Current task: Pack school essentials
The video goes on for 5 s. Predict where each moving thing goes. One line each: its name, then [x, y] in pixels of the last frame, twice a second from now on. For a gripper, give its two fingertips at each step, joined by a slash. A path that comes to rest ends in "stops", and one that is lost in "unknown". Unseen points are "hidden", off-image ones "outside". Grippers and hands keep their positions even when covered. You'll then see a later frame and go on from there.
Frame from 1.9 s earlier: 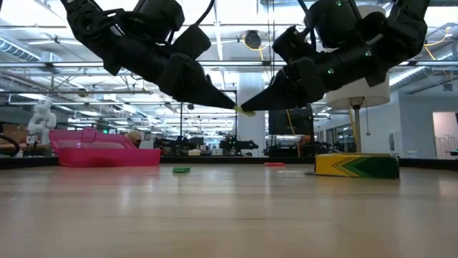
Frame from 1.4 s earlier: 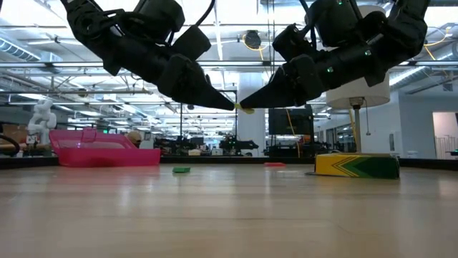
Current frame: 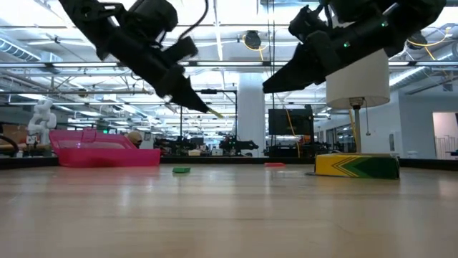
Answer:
yellow eraser: [214, 113] [164, 109] hidden hidden hidden hidden hidden hidden hidden hidden hidden
robot's left gripper: [209, 109]/[210, 110] [165, 109]/[167, 110] [144, 136]/[147, 137] [138, 149]/[142, 150] [140, 133]/[149, 134] [157, 106]/[163, 105] [168, 97]/[174, 95] [177, 89]/[181, 87] [178, 89]/[182, 86] [179, 87]/[183, 84] [181, 86]/[184, 83]
robot's right gripper: [266, 85]/[267, 89] [276, 94]/[275, 98] [283, 91]/[278, 97] [283, 91]/[279, 97] [282, 91]/[278, 97] [274, 101]/[279, 101] [272, 123]/[273, 118] [268, 146]/[267, 142] [273, 151]/[272, 148] [278, 163]/[277, 160] [282, 162]/[283, 162]

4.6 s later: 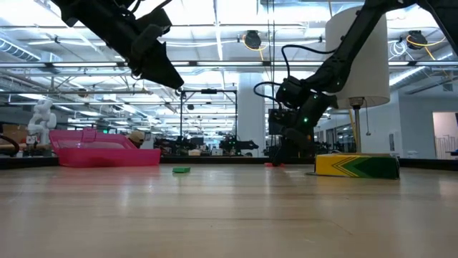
red eraser: [275, 164] [275, 164] [276, 165] [264, 147] [249, 125] [238, 109] [226, 90] [226, 89] [221, 95] [178, 97] [152, 118]
robot's left gripper: [180, 87]/[183, 84] [181, 86]/[184, 83] [181, 86]/[184, 83] [181, 85]/[184, 83] [205, 83]/[201, 90] [224, 79]/[217, 94] [224, 83]/[216, 98] [223, 85]/[221, 89] [217, 91]/[215, 93] [176, 93]/[176, 94] [153, 116]/[152, 117]
robot's right gripper: [279, 162]/[279, 160] [282, 163]/[283, 163] [282, 164]/[282, 164] [273, 145]/[273, 145] [254, 122]/[254, 123] [245, 110]/[244, 112] [231, 88]/[231, 92] [231, 85]/[230, 90] [235, 82]/[234, 96] [265, 65]/[262, 77] [284, 84]/[277, 92]

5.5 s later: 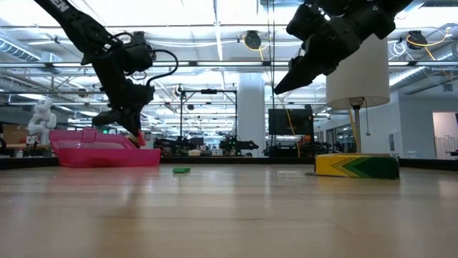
robot's left gripper: [140, 134]/[139, 136] [147, 144]/[141, 148] [144, 140]/[137, 146] [146, 143]/[145, 144] [147, 144]/[146, 145] [149, 137]/[149, 137] [148, 156]/[148, 156] [149, 146]/[149, 146] [152, 146]/[152, 146] [151, 155]/[152, 155] [145, 156]/[145, 156]
robot's right gripper: [285, 81]/[278, 89] [285, 80]/[278, 89] [285, 80]/[278, 89] [284, 80]/[277, 88] [284, 80]/[277, 88] [274, 68]/[268, 76] stops

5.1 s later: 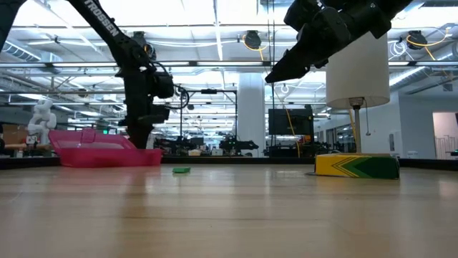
robot's left gripper: [143, 153]/[143, 153] [158, 123]/[158, 123] [182, 122]/[186, 121] [178, 149]/[192, 149] [179, 159]/[194, 162] [171, 163]/[187, 166] [172, 171]/[187, 175] [177, 173]/[182, 175] [179, 164]/[184, 166] [178, 128]/[183, 129] [171, 144]/[189, 144]
robot's right gripper: [275, 68]/[269, 78] [252, 95]/[255, 100] [251, 113]/[254, 115] [251, 113]/[253, 114] [252, 114]/[253, 114] [252, 114]/[253, 114] [252, 114]/[253, 114] [252, 114]/[253, 114] [252, 115]/[253, 114] [255, 118]/[255, 117] [259, 122]/[258, 120]

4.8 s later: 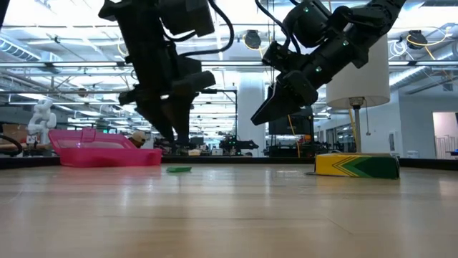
green eraser: [179, 169] [179, 169] [179, 169] [179, 169] [179, 169] [175, 154] [171, 136] [166, 118] [149, 129] [137, 138] [138, 144]
robot's left gripper: [173, 140]/[186, 141] [168, 153]/[186, 155] [170, 163]/[187, 166] [166, 170]/[182, 174] [170, 171]/[183, 174] [173, 172]/[180, 174] [177, 161]/[182, 163] [165, 121]/[170, 121] [141, 116]/[145, 117] [132, 138]/[136, 139] [136, 145]/[139, 146]
robot's right gripper: [257, 120]/[256, 118] [260, 123]/[258, 121] [260, 124]/[259, 121] [262, 125]/[260, 123] stops

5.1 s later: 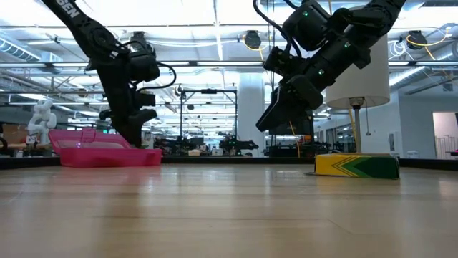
robot's left gripper: [136, 145]/[140, 146] [134, 144]/[142, 146] [151, 112]/[158, 112] [157, 104]/[162, 101] [159, 98]/[162, 94] [164, 95]/[167, 90] stops
robot's right gripper: [262, 126]/[261, 124] [263, 126]/[262, 124] [268, 101]/[269, 106] [333, 75]/[322, 92] [452, 68]/[426, 94] outside outside outside outside outside outside

